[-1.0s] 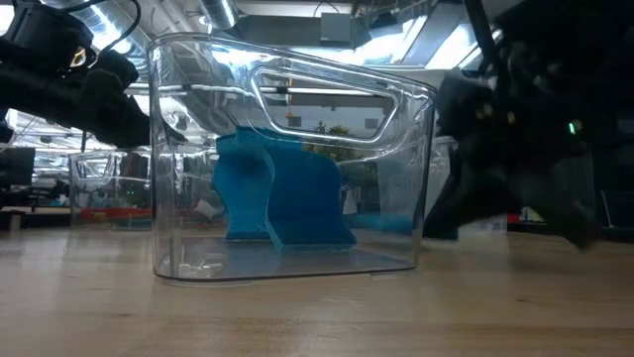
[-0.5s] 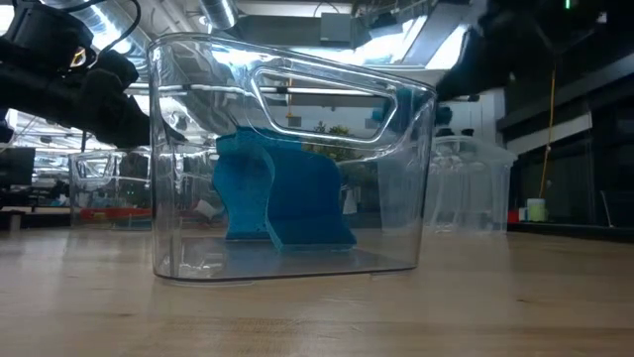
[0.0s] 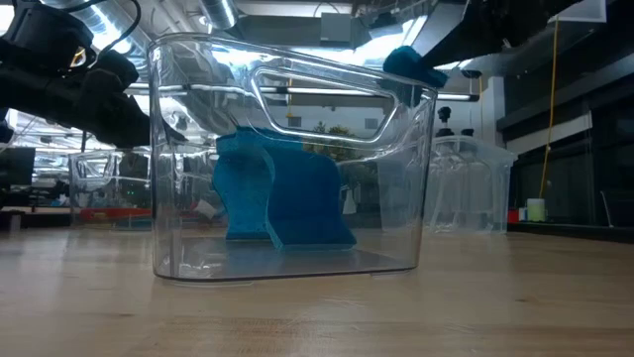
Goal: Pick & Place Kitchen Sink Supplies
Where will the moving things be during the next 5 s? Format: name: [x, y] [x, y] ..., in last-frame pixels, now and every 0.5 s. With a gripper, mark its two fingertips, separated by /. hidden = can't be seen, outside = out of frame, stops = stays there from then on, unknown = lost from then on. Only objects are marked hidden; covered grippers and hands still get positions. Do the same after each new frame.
blue sponge: [412, 75] [352, 34] [290, 38] [271, 72] [271, 101] [270, 131] [269, 163] [268, 188] stops
blue sponge: [306, 199] [306, 199] [306, 199] [306, 199] [306, 199] [312, 213] [318, 230] [324, 243] stops
robot's right gripper: [422, 64]/[422, 64] [372, 19]/[372, 19] [305, 25]/[305, 25] [280, 63]/[280, 63] [284, 89]/[284, 89] [283, 96]/[283, 96] [294, 111]/[295, 107] [327, 59]/[324, 57] [399, 49]/[388, 52] [480, 10]/[466, 21] [491, 26]/[482, 35]

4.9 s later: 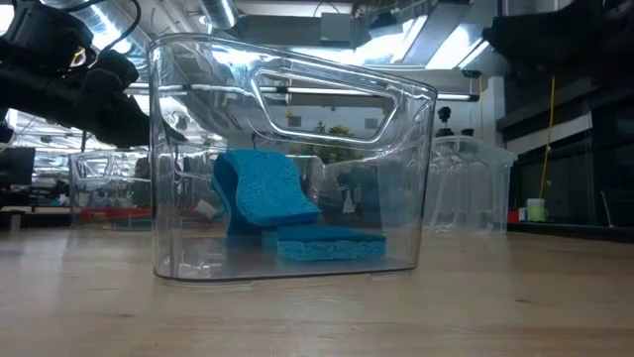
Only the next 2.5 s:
robot's right gripper: [495, 18]/[484, 28] [520, 43]/[506, 53] [539, 74]/[522, 80] stops

